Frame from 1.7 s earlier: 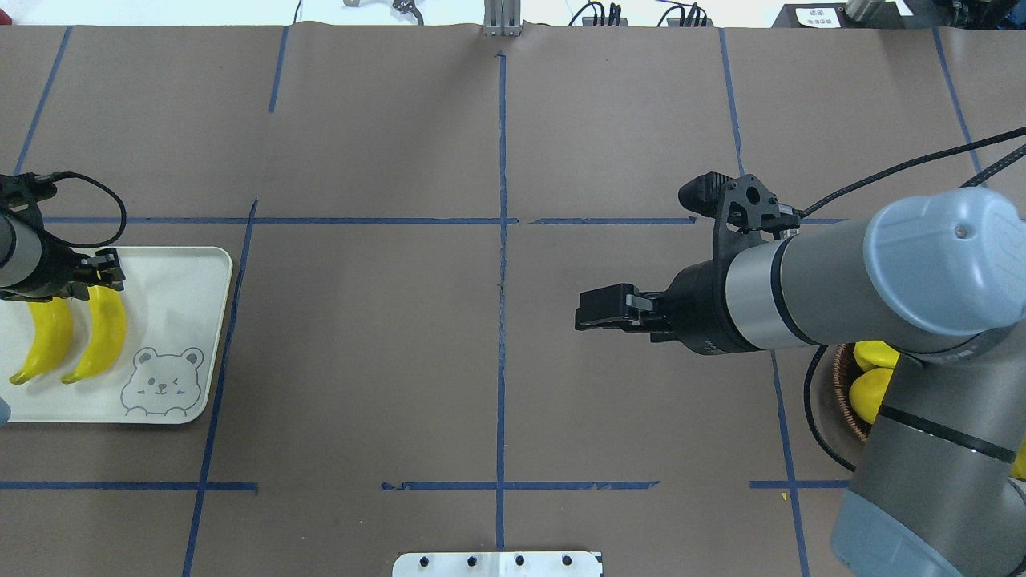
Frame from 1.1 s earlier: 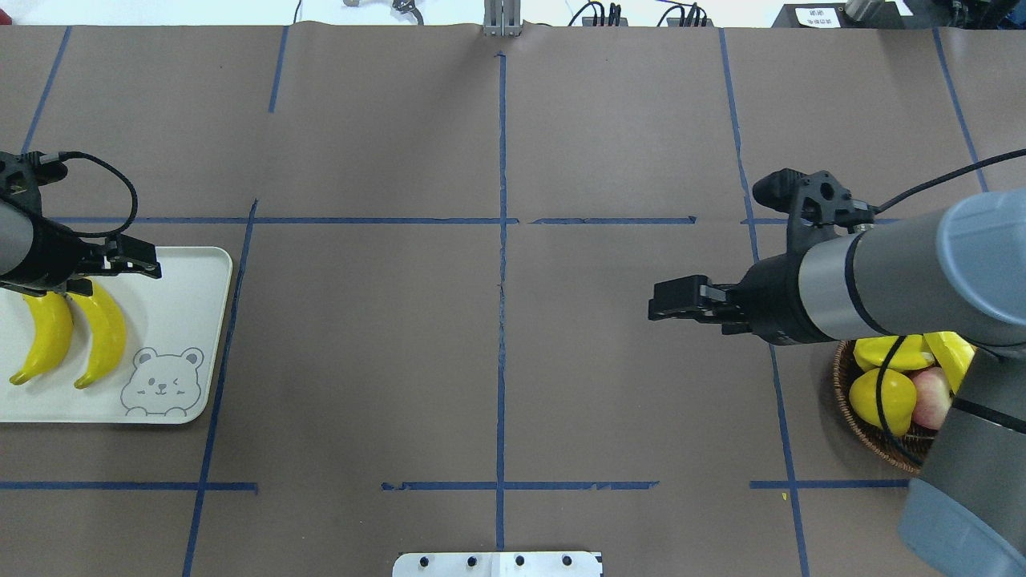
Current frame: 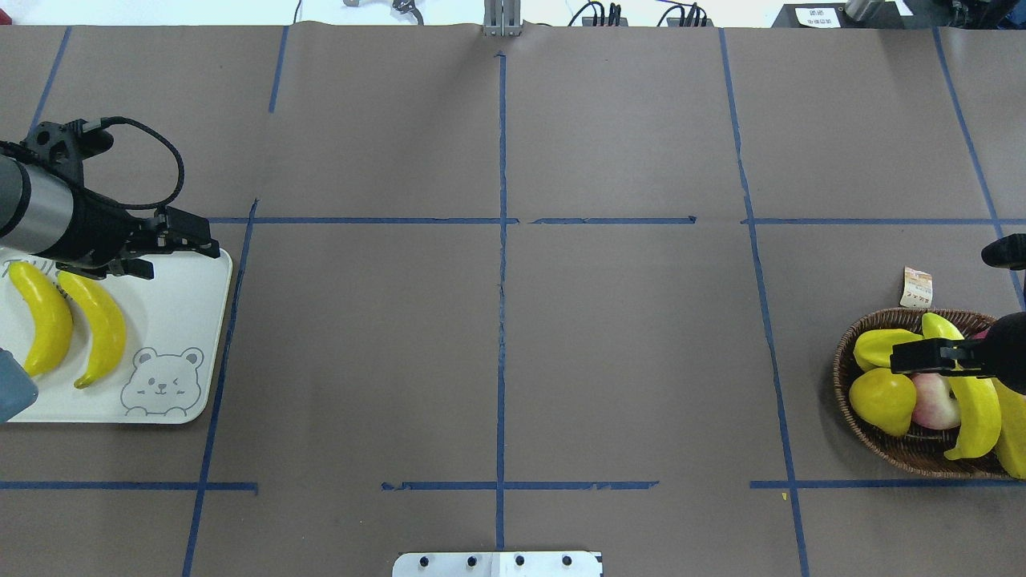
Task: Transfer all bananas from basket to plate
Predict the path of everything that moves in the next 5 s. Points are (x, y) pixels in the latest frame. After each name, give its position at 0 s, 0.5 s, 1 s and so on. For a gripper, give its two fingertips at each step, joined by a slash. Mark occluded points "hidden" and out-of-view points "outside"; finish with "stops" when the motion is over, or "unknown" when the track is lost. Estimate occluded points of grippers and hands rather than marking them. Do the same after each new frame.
bright yellow banana: (972, 388) (972, 388) (972, 388) (972, 388) (972, 388) (972, 384) (974, 376) (947, 352) (791, 293) (627, 293) (576, 306)
robot's left gripper: (153, 271)/(215, 251) (161, 269)/(222, 250) (163, 269)/(224, 249) (163, 268)/(224, 249) (163, 268)/(224, 249) (168, 268)/(229, 247) (170, 268)/(231, 247) (181, 266)/(241, 245) (261, 259)/(321, 240) (357, 261)/(416, 231) (437, 294)/(491, 260)
robot's right gripper: (896, 364)/(974, 368) (935, 375)/(1014, 368) (939, 390)/(1010, 381) (942, 404)/(1012, 395) (948, 407)/(1003, 401) (958, 407)/(993, 404) (971, 411)/(999, 409) (955, 370)/(980, 371) (789, 296)/(811, 296) (595, 317)/(619, 318) (514, 340)/(540, 341)

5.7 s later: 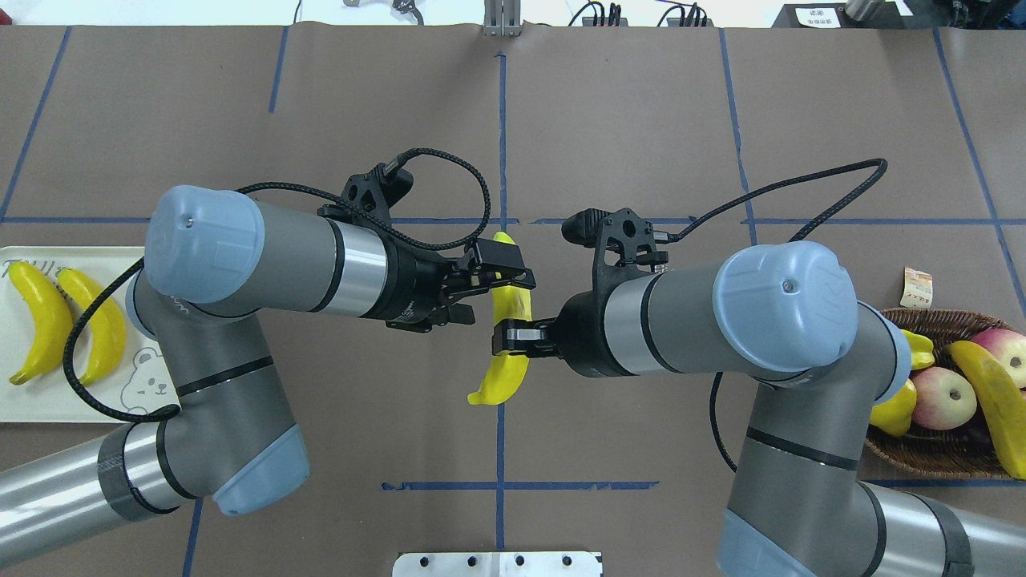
bright yellow banana: (508, 322) (505, 326) (504, 327) (481, 321) (391, 311) (232, 316) (168, 327) stops
robot's left gripper: (474, 312)/(529, 280) (486, 314)/(535, 286) (502, 307)/(523, 294) (498, 302)/(519, 290) (397, 285)/(417, 274) (225, 297)/(248, 290) (164, 305)/(187, 297) (138, 310)/(179, 296) (112, 298)/(165, 285) (108, 282)/(169, 265) (121, 276)/(182, 258)
robot's right gripper: (498, 345)/(524, 346) (492, 350)/(519, 351) (489, 351)/(521, 352) (478, 347)/(546, 350) (532, 348)/(598, 352) (568, 342)/(632, 346) (572, 340)/(636, 345) (573, 340)/(637, 345) (626, 342)/(689, 348) (771, 342)/(837, 350) (885, 354)/(954, 349)

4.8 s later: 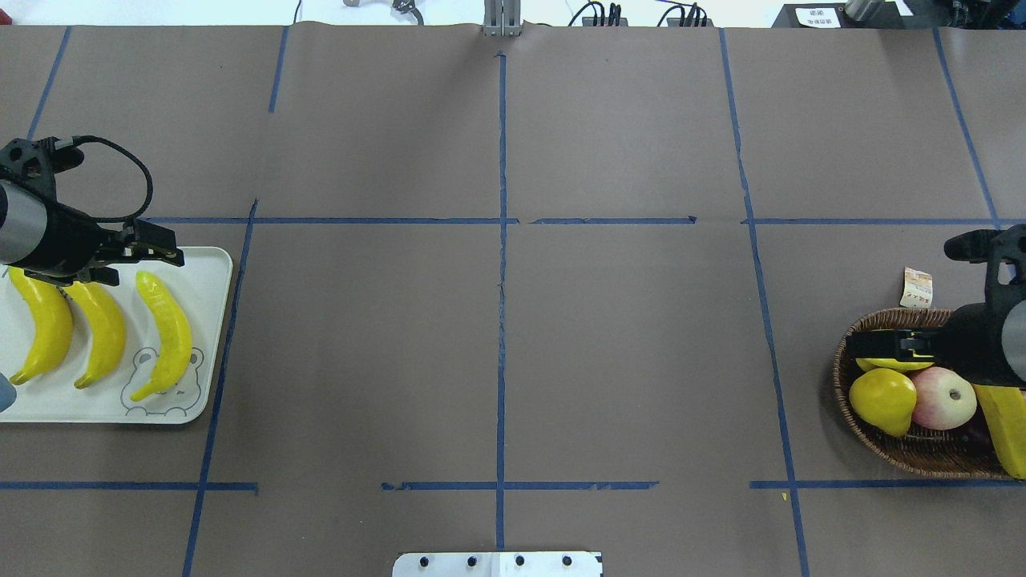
darker yellow banana: (1000, 404) (1000, 404) (1000, 404) (1000, 404) (1000, 404) (1000, 404) (1005, 398) (1013, 365) (1005, 273) (857, 224) (684, 236)
robot's left gripper: (117, 278)/(178, 260) (130, 272)/(191, 253) (145, 269)/(204, 248) (153, 270)/(212, 249) (154, 270)/(213, 249) (153, 270)/(212, 249) (155, 269)/(213, 248) (155, 269)/(214, 248) (173, 260)/(231, 238) (287, 247)/(343, 218) (366, 234)/(416, 195)
robot's right gripper: (847, 345)/(918, 345) (942, 379)/(1004, 371) (982, 399)/outside (998, 415)/outside (988, 430)/outside (986, 434)/outside (998, 435)/(1023, 432) outside (1014, 305)/outside (845, 244)/(863, 243) (658, 266)/(679, 266)

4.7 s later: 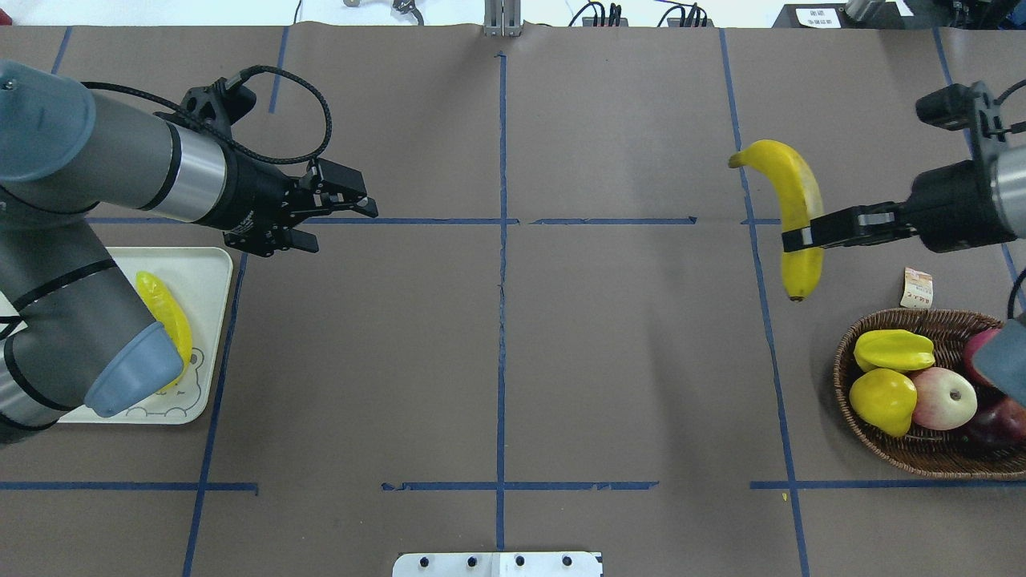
darker yellow banana: (794, 212) (628, 248) (549, 279) (530, 296) (527, 306) (529, 313) (534, 313) (529, 309) (439, 290) (288, 287) (169, 303)
robot's left gripper: (318, 242)/(372, 210) (392, 235)/(440, 193) (453, 242)/(502, 197) (475, 257)/(526, 214) (498, 283)/(550, 243) (510, 293)/(558, 258) (525, 288)/(550, 270) (524, 286)/(543, 272) (451, 270)/(469, 257) (286, 265)/(304, 257) (161, 294)/(180, 290)
robot's right gripper: (778, 244)/(797, 243) (608, 279)/(630, 279) (536, 312)/(560, 311) (515, 328)/(540, 327) (511, 332)/(536, 330) (511, 333)/(536, 331) (510, 328)/(536, 327) (504, 321)/(564, 318) (519, 323)/(578, 321) (536, 326)/(595, 325) (539, 326)/(597, 325)

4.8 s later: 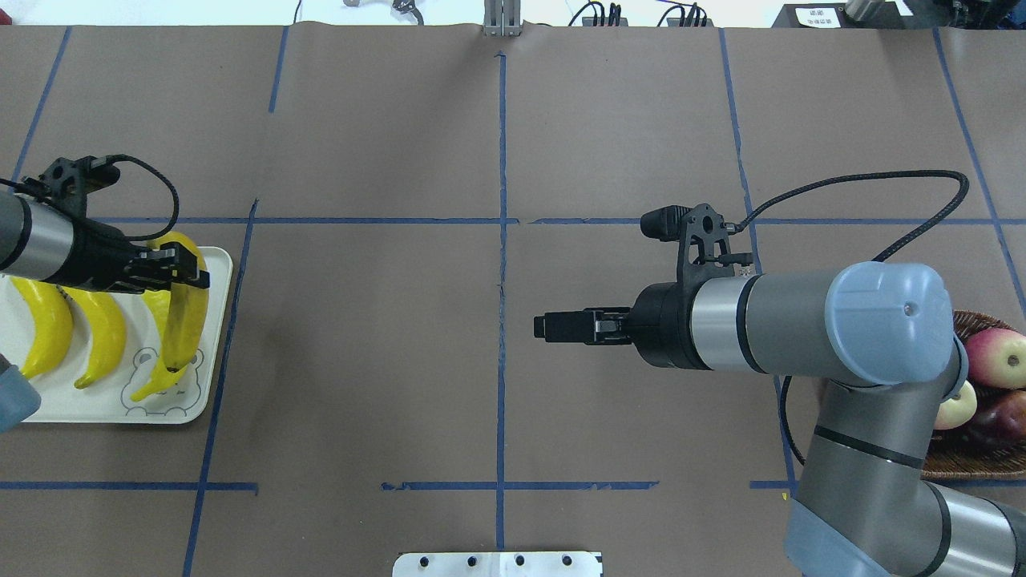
darker yellow banana: (183, 300) (147, 309) (124, 317) (130, 324) stops
robot's left gripper: (193, 285)/(211, 280) (141, 301)/(160, 297) (127, 304)/(146, 300) (108, 312)/(149, 303) (89, 302)/(145, 293) outside/(33, 241) outside outside outside outside outside
robot's right gripper: (538, 326)/(597, 325) (540, 326)/(598, 325) (541, 326)/(599, 325) (545, 328)/(603, 326) (605, 286)/(662, 290) (753, 237)/(813, 230) (917, 207)/(975, 188) outside outside outside outside

